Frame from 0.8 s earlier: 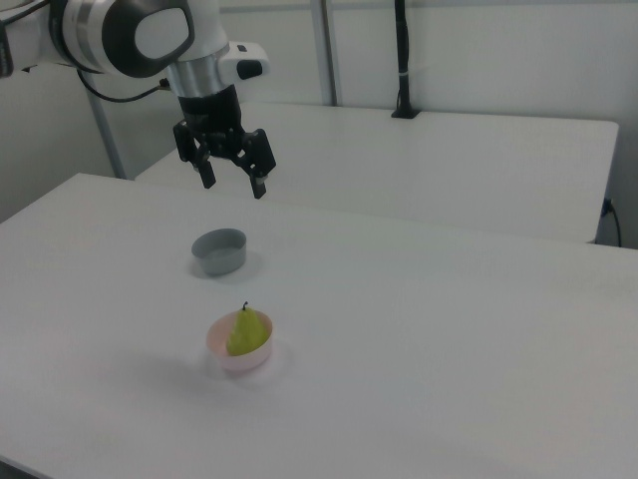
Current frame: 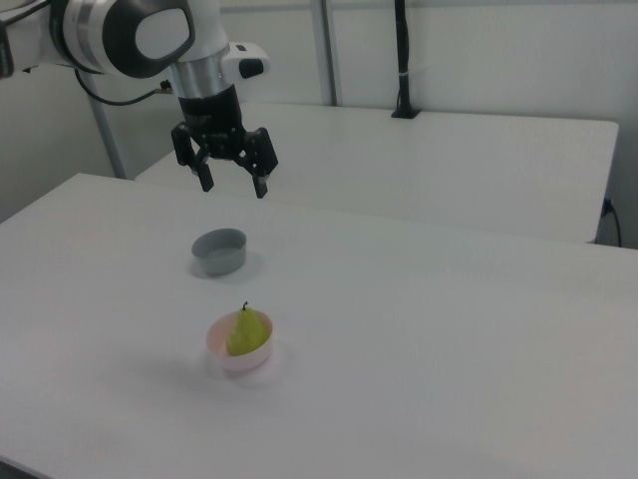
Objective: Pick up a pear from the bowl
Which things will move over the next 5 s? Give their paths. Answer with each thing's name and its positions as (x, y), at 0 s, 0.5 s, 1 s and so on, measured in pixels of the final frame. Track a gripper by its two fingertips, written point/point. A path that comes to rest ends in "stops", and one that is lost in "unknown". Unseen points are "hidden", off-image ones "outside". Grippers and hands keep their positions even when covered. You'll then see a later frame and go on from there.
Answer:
green pear: (247, 334) (247, 334) (247, 334) (247, 334) (247, 334) (246, 334) (244, 322) (241, 306) (280, 261) (340, 283) (383, 318)
gripper: (262, 195)/(212, 190) (276, 216)/(219, 219) (277, 273)/(224, 272) (270, 308)/(221, 305) (268, 325)/(220, 321) (262, 336)/(231, 332) (259, 334)/(230, 332) (254, 307)/(225, 304) (292, 258)/(262, 256) (362, 270)/(330, 268) (402, 330)/(369, 326)

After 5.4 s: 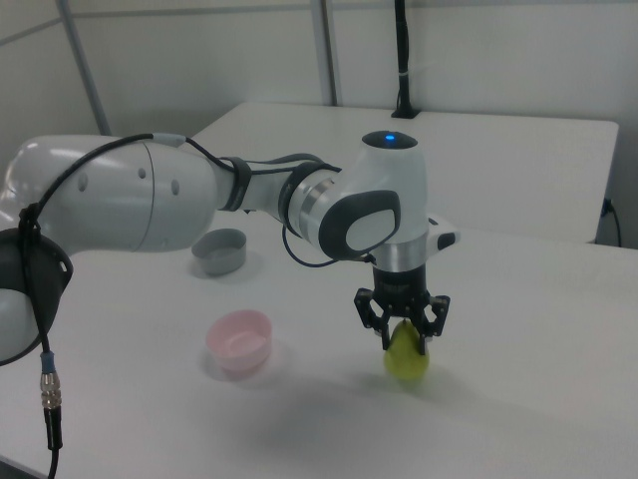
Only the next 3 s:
gripper: (423, 352)/(390, 348) (430, 352)/(397, 349) (448, 343)/(394, 337) (429, 299)/(377, 289) (356, 230)/(305, 220) (282, 195)/(235, 185) (252, 184)/(205, 174)

